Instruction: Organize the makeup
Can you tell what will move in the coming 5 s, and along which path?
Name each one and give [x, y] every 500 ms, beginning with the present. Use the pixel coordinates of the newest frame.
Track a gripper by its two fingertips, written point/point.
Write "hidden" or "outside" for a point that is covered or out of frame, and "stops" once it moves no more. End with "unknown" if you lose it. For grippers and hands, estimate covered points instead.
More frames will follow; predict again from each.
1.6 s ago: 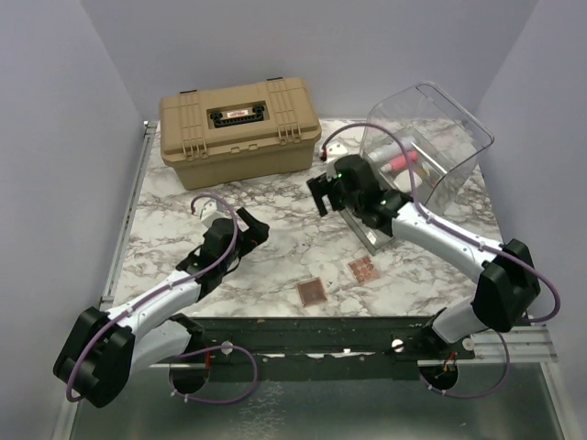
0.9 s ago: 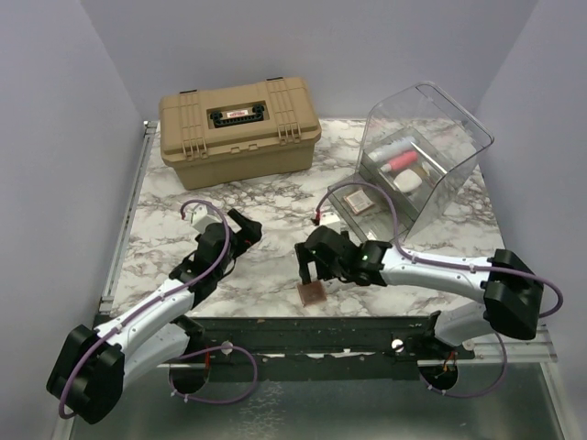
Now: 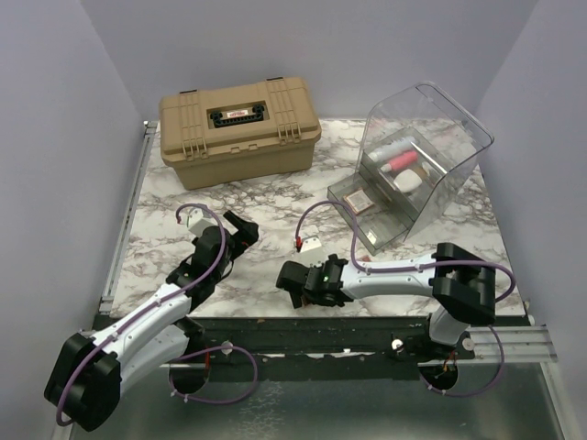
robot's right gripper: [300, 295]/[331, 285] [295, 295]/[324, 285] [299, 293]/[323, 285] [298, 288]/[320, 279] [304, 282]/[328, 273] [304, 290]/[327, 280] [309, 286]/[331, 277] [309, 273]/[331, 265] [335, 240]/[357, 236] [360, 221]/[384, 222] [362, 220]/[383, 229]

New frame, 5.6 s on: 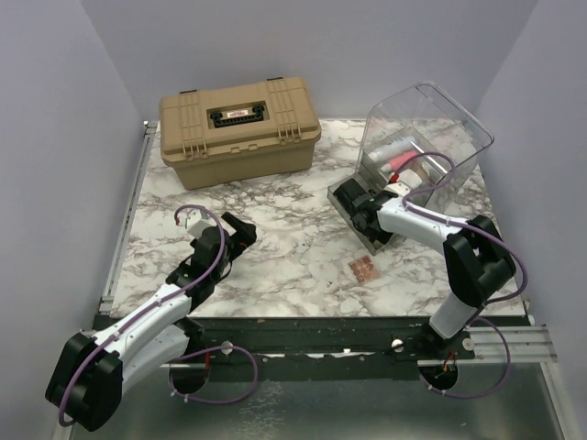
orange eyeshadow palette: [363, 269] [363, 269] [363, 269] [363, 269] [363, 269] [363, 269] [363, 269] [363, 269] [363, 269] [346, 271] [342, 272]
robot's right gripper: [368, 220]/[386, 233] [369, 216]/[386, 230] [364, 213]/[388, 228] [350, 213]/[378, 220] [333, 228]/[360, 223] [321, 267]/[347, 257] [339, 275]/[369, 266] [347, 270]/[378, 266] [343, 270]/[373, 266] [326, 272]/[354, 267] [327, 258]/[355, 248]

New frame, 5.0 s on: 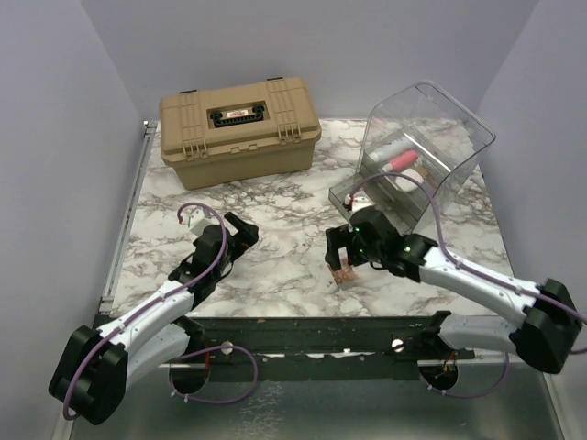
robot's right gripper: [327, 258]/[355, 248] [331, 278]/[359, 267] [326, 280]/[353, 268] [321, 283]/[346, 269] [326, 284]/[346, 273] [327, 284]/[346, 274] [329, 284]/[350, 274] [327, 281]/[347, 274] [328, 257]/[350, 255] [348, 220]/[369, 226] [356, 214]/[374, 226]

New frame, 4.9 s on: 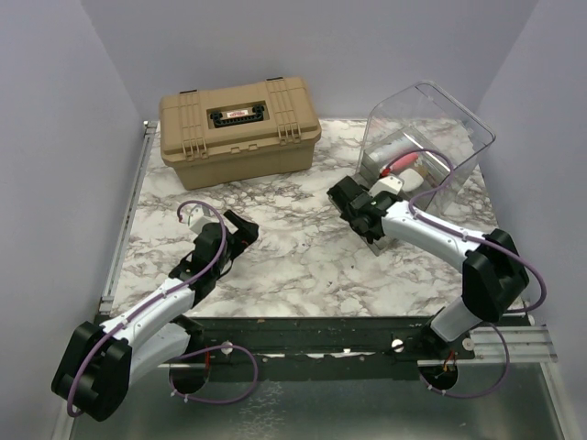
robot's left gripper: [235, 241]/[256, 225] [234, 239]/[255, 223] [234, 240]/[255, 223] [234, 240]/[255, 224] [234, 240]/[254, 223] [240, 241]/[261, 226] [255, 237]/[275, 223] [263, 236]/[282, 223] [284, 230]/[302, 220] [315, 223]/[334, 216] [330, 225]/[346, 220]
robot's right gripper: [356, 215]/[374, 226] [369, 211]/[384, 226] [369, 212]/[383, 227] [364, 214]/[378, 229] [365, 217]/[382, 236] [352, 211]/[376, 224] [331, 241]/[354, 234] [365, 183]/[396, 179] [412, 159]/[450, 172] [434, 144]/[472, 158] [457, 150]/[487, 172]

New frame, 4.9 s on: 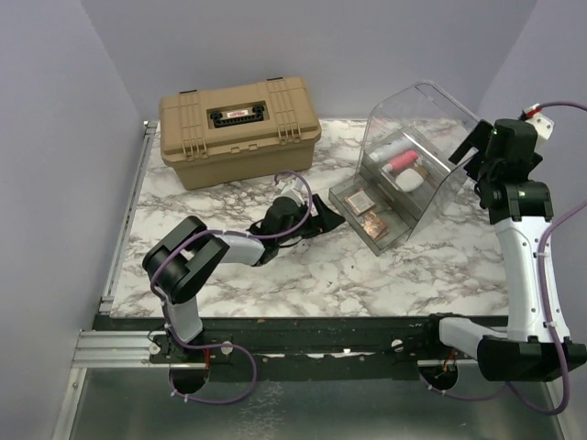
brown square compact: [375, 227] [375, 227] [375, 227] [375, 227] [373, 228] [372, 228] [370, 228] [370, 228] [370, 227] [375, 224] [384, 218]
orange eyeshadow palette: [372, 225] [372, 225] [372, 225] [372, 225] [371, 225] [368, 225] [366, 225] [366, 225] [367, 224] [372, 221] [382, 215]
clear organizer drawer: [371, 214] [371, 214] [371, 214] [371, 214] [370, 214] [368, 214] [366, 214] [366, 214] [367, 213] [373, 210] [383, 204]
robot's left gripper: [327, 224]/[344, 219] [334, 228]/[348, 224] [338, 230]/[350, 225] [338, 230]/[350, 226] [336, 227]/[348, 223] [330, 222]/[343, 220] [328, 230]/[342, 227] [337, 228]/[345, 227] [348, 222]/[351, 221] [355, 217]/[356, 216] [366, 211]/[367, 210]
robot's right gripper: [462, 151]/[494, 172] [447, 154]/[470, 172] [447, 166]/[457, 173] [450, 169]/[454, 172] [444, 173]/[448, 176] [434, 165]/[455, 180] [444, 167]/[461, 180] [439, 169]/[456, 182] stops

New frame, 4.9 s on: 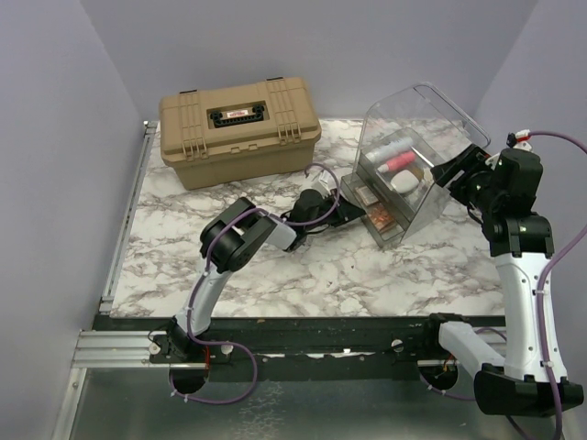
clear organizer drawer: [382, 205] [389, 201] [394, 198] [397, 197] stops
robot's left gripper: [363, 212]/[364, 212] [374, 208]/[375, 208] [379, 206]/[380, 206] [381, 207]/[383, 206] [375, 220]/[379, 218] [385, 210]/[389, 209] [380, 217]/[384, 215] [373, 214]/[379, 214] [358, 203]/[368, 203] [322, 191]/[341, 188] [254, 198]/[280, 190]
robot's right gripper: [434, 168]/[453, 182] [435, 168]/[454, 181] [434, 168]/[453, 181] [433, 168]/[452, 181] [433, 169]/[452, 181] [434, 169]/[453, 181] [432, 170]/[451, 182] [425, 169]/[446, 177] [403, 173]/[424, 166] [367, 191]/[383, 179] [318, 210]/[341, 196]

